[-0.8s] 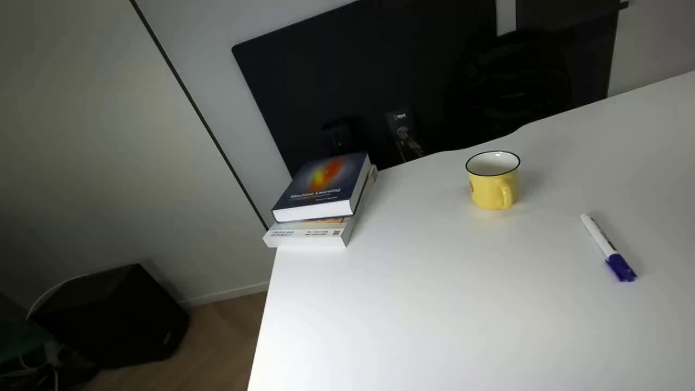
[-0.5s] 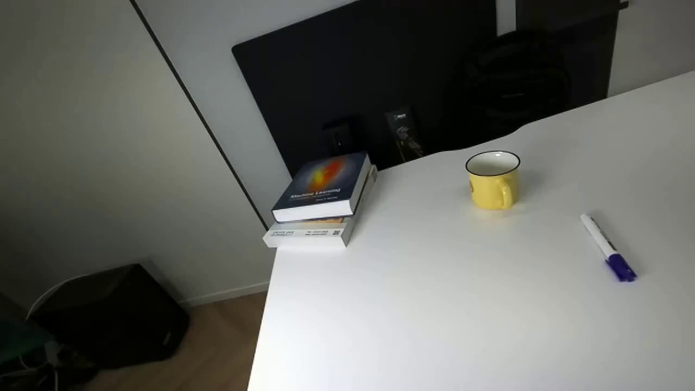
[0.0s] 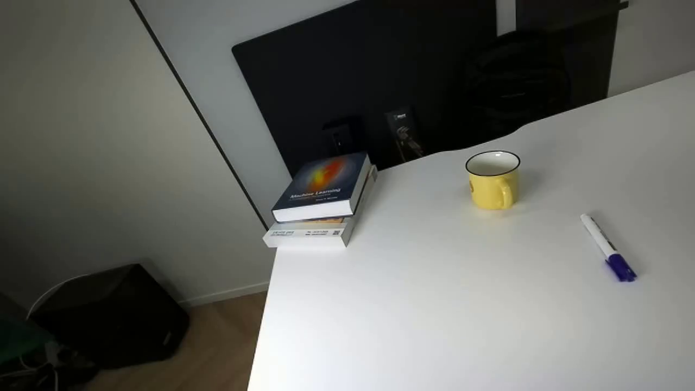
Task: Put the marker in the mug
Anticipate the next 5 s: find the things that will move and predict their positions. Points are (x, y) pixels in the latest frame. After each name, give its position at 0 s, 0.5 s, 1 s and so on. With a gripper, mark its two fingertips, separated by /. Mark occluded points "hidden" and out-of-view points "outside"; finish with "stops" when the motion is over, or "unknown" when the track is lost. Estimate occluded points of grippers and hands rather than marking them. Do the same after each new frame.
gripper: outside outside outside outside outside/(638, 174) (665, 169)/(597, 181) (661, 184)/(590, 195) (663, 201)/(593, 212) (651, 206)/(583, 214) (641, 212)/(576, 220) (624, 223)/(586, 227)

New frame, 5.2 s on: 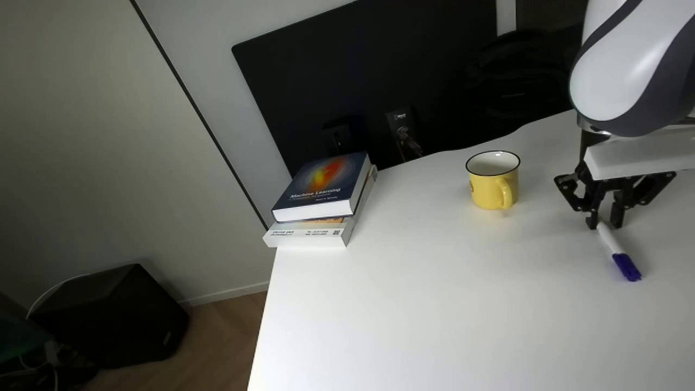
white marker with purple cap: (616, 248) (644, 210) (643, 164) (603, 121) (569, 112) (532, 118) (499, 130) (483, 137) (481, 146) (485, 157) (488, 168)
gripper: (616, 223)/(592, 225) (633, 207)/(620, 208) (646, 134)/(633, 136) (588, 89)/(577, 92) (555, 70)/(545, 73) (524, 92)/(515, 95) (488, 101)/(479, 104) (477, 112)/(469, 114) (476, 122)/(468, 124) (494, 129)/(473, 134) (522, 122)/(479, 135)

